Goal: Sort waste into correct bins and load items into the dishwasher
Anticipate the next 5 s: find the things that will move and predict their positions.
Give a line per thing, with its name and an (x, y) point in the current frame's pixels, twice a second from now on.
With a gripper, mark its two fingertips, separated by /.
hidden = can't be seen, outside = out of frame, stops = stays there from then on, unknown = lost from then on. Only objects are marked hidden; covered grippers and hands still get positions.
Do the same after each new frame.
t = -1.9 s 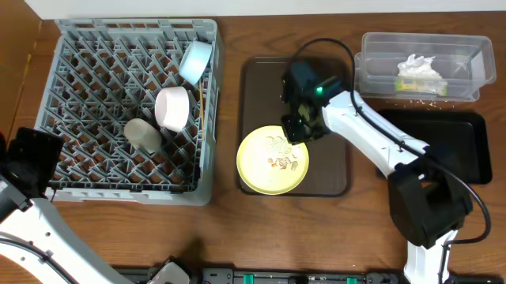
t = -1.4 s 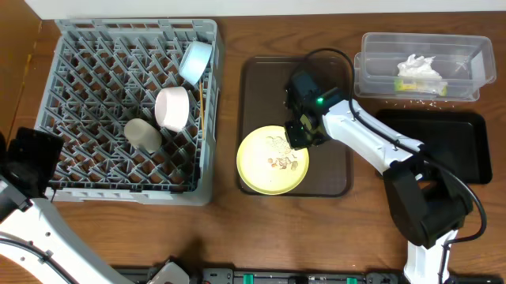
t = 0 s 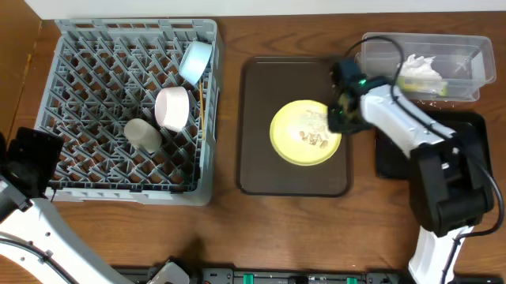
yellow plate: (305, 133) (306, 133) (306, 133) (306, 133) (305, 134) (302, 139) (298, 138) (316, 133) (368, 106) (419, 124) (432, 130)
rice and food scraps: (313, 130) (314, 130) (314, 130) (314, 130) (312, 132) (308, 136) (304, 136) (323, 131) (370, 113) (423, 130) (440, 141)
robot's right gripper: (341, 127)/(344, 127) (291, 116)/(320, 111) (259, 135)/(282, 129) (271, 138)/(276, 137) (274, 141)/(274, 141) (270, 149)/(270, 149) (267, 153)/(267, 153) (283, 145)/(283, 145) (328, 103)/(328, 103) (393, 95)/(393, 95) (416, 98)/(416, 98)

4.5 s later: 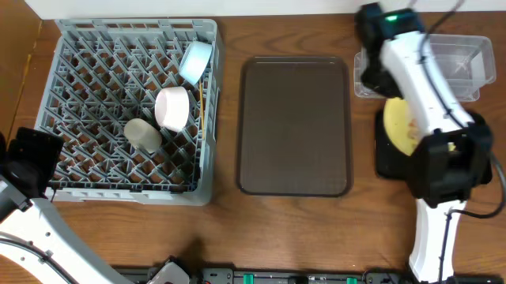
yellow plate: (419, 124) (432, 130) (435, 133) (442, 130) (448, 125) (448, 120) (450, 122) (445, 118) (406, 98) (319, 65) (228, 65)
rice and food scraps: (423, 130) (440, 141) (444, 146) (450, 150) stops
robot's right gripper: (393, 95)/(393, 95) (416, 98)/(416, 98) (424, 97)/(424, 97) (440, 91)/(440, 91) (453, 88)/(453, 88) (453, 82)/(453, 82) (455, 82)/(455, 82) (454, 80)/(454, 80) (411, 68)/(411, 68) (311, 42)/(311, 42) (208, 51)/(208, 51)

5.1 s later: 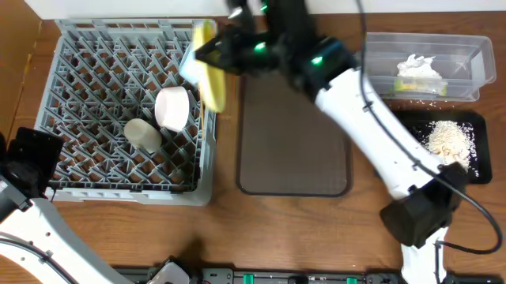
yellow plate: (210, 66) (182, 97) (178, 110) (174, 114) (174, 114) (174, 114) (174, 114) (183, 115) (184, 116) (186, 114) (189, 109)
robot's right gripper: (192, 59)/(192, 59) (166, 87)/(166, 87) (154, 97)/(163, 99) (154, 81)/(170, 79) (180, 101)/(180, 101) (195, 115)/(195, 115) (193, 120)/(193, 120) (192, 129)/(192, 129) (205, 112)/(205, 112) (164, 92)/(164, 92) (158, 124)/(158, 124)

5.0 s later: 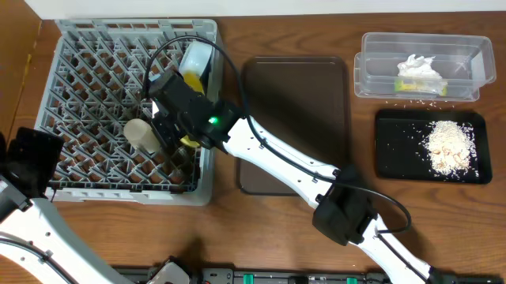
robot's right gripper: (158, 124)/(158, 124) (169, 104)/(182, 96) (279, 74)/(333, 57) (349, 88)/(401, 86) (350, 141)/(401, 133) (351, 148)/(402, 140) (340, 143)/(387, 133) (347, 164)/(391, 153) (351, 184)/(391, 173) (357, 190)/(395, 179) (363, 185)/(402, 174)

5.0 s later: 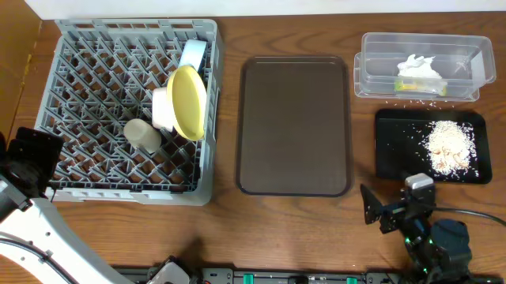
robot's left gripper: (33, 189)/(47, 144) (33, 189)/(47, 143) (33, 189)/(47, 144) (33, 189)/(47, 144) (33, 189)/(47, 144) (33, 189)/(47, 144) (33, 189)/(47, 144) (33, 189)/(47, 144) (45, 204)/(60, 158) (93, 187)/(117, 151) (147, 165)/(179, 148)
robot's right gripper: (363, 185)/(402, 174) (374, 168)/(417, 158) (388, 162)/(433, 157) (403, 160)/(449, 161) (396, 162)/(444, 158) stops

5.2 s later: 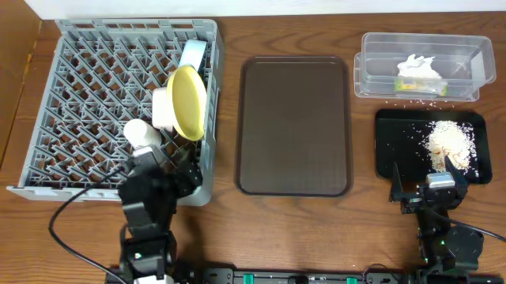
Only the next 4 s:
robot's left gripper: (158, 163)/(191, 152) (171, 164)/(205, 160) (179, 159)/(217, 163) (172, 161)/(210, 162) (168, 162)/(205, 160) stops

